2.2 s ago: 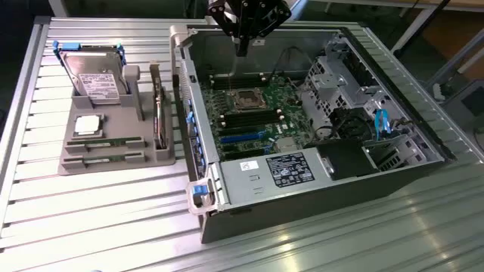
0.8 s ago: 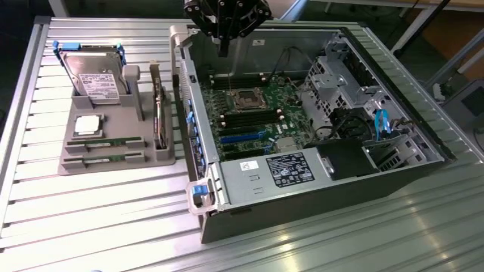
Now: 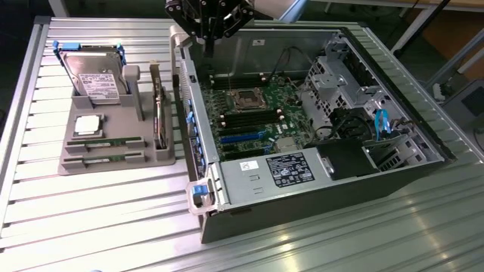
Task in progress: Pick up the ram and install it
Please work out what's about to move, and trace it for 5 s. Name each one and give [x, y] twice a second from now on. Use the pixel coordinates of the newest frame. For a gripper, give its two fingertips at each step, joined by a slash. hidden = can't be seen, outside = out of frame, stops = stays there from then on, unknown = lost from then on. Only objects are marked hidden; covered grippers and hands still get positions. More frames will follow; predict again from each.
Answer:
gripper: [209, 55]/[209, 55] [199, 55]/[199, 55] [192, 55]/[192, 55] [181, 56]/[181, 56] [172, 56]/[172, 56] [164, 56]/[164, 56] [154, 56]/[154, 56] [148, 57]/[148, 57] [138, 57]/[138, 57] [126, 57]/[126, 57] [115, 58]/[115, 58]

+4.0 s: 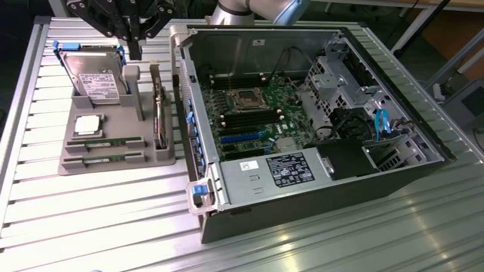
gripper: [138, 57]/[138, 57] [126, 57]/[126, 57] [115, 58]/[115, 58] [115, 60]/[115, 60] [115, 63]/[115, 63] [115, 65]/[115, 65] [115, 75]/[115, 75] stops

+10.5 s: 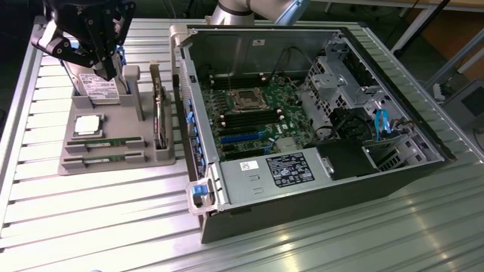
gripper: [109, 75]/[109, 75] [108, 76]/[108, 76] [108, 76]/[108, 76] [107, 76]/[107, 76] [106, 76]/[106, 76] [106, 76]/[106, 76] [106, 77]/[106, 77] [106, 77]/[106, 77] [107, 74]/[104, 84] [109, 81]/[106, 91] [111, 90]/[108, 99]

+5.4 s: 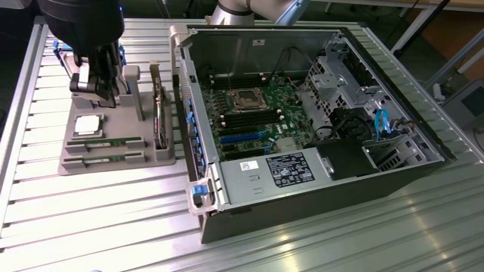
gripper: [112, 94]/[110, 104] [113, 98]/[111, 108] [115, 105]/[113, 114] [113, 111]/[112, 121] [108, 116]/[107, 126] [112, 135]/[111, 145] [113, 140]/[112, 149] [115, 146]/[114, 155] [108, 148]/[106, 157] [109, 151]/[108, 160] [110, 152]/[108, 161]

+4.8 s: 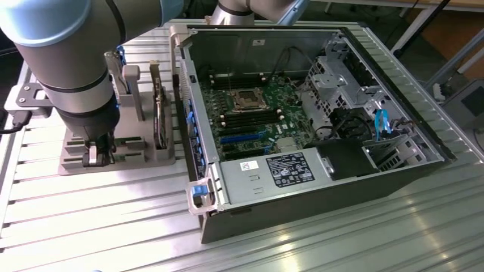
green RAM stick: [104, 159] [104, 159] [103, 158] [103, 157] [101, 153] [99, 148] [96, 143] [90, 135] [84, 127] [79, 118] [75, 110]
gripper: [109, 152]/[108, 161] [110, 153]/[108, 161] [109, 157]/[109, 157] [108, 154]/[108, 155] [106, 151]/[106, 152] [104, 147]/[104, 147] [101, 140]/[101, 140] [97, 131]/[97, 131] [92, 120]/[92, 120] [88, 111]/[88, 112] [83, 100]/[82, 101]

